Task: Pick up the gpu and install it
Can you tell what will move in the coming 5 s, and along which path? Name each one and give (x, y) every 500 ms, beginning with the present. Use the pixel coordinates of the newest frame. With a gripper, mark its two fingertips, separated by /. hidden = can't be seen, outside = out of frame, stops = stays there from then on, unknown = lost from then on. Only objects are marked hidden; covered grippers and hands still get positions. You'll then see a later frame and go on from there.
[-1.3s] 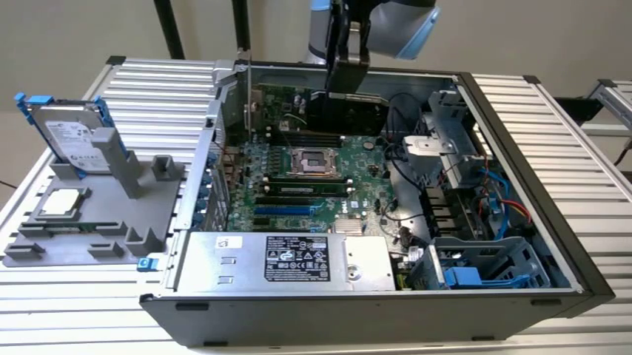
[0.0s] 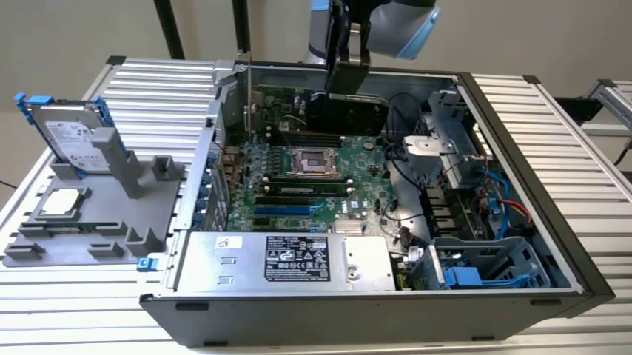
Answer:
graphics card with black cooler: (316, 110) (316, 111) (316, 111) (316, 112) (316, 112) (316, 114) (316, 116) (317, 119) (320, 123) (323, 126) (323, 127)
gripper: (332, 105)/(332, 105) (332, 105)/(332, 105) (332, 106)/(332, 106) (331, 107)/(331, 107) (331, 108)/(331, 108) (331, 109)/(331, 109) (331, 111)/(331, 111) (331, 114)/(331, 114) (333, 116)/(333, 116) (337, 120)/(337, 120) (337, 121)/(337, 121)

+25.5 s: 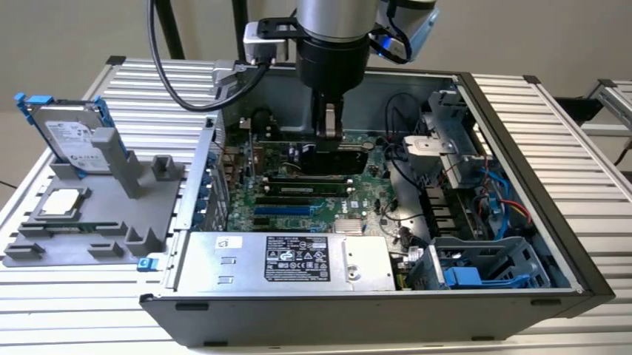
graphics card with black cooler: (310, 159) (310, 159) (310, 160) (309, 162) (308, 163) (307, 165) (305, 167) (304, 169) (303, 171) stops
gripper: (320, 154)/(320, 154) (320, 154)/(320, 154) (320, 156)/(320, 156) (320, 156)/(320, 156) (320, 157)/(320, 157) (319, 159)/(319, 159) (318, 161)/(318, 161) (316, 164)/(316, 164) (314, 167)/(314, 167) stops

